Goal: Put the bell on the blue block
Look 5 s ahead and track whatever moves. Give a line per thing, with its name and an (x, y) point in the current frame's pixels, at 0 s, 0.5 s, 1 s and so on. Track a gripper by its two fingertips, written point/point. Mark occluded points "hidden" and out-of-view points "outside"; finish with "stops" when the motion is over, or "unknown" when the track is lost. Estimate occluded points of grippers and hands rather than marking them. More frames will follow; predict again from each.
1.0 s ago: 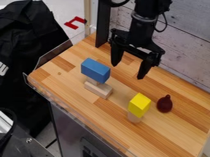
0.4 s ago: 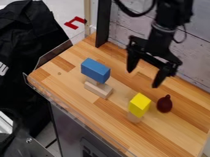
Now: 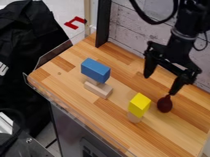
dark red bell: (165, 104) (165, 104) (165, 104) (165, 104) (165, 104) (161, 102) (163, 89) (148, 56) (106, 45) (98, 52) (96, 56)
black robot gripper: (146, 78)/(171, 94) (152, 81)/(177, 97) (155, 88)/(180, 104) (153, 93)/(178, 108) (152, 98)/(177, 112) (150, 102)/(167, 111) (151, 91)/(169, 99) (136, 60)/(154, 66) (94, 50)/(113, 52) (87, 58)/(106, 60) (84, 62)/(103, 64)

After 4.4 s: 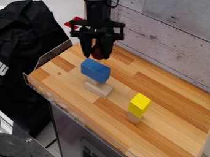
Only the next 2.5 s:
dark red bell: (98, 51) (96, 55) (94, 59) (94, 61) stops
black robot gripper: (87, 57)/(106, 59) (85, 61)/(104, 63) (83, 64)/(101, 67) (86, 61)/(107, 64) (92, 53)/(117, 56) (97, 47)/(125, 50)

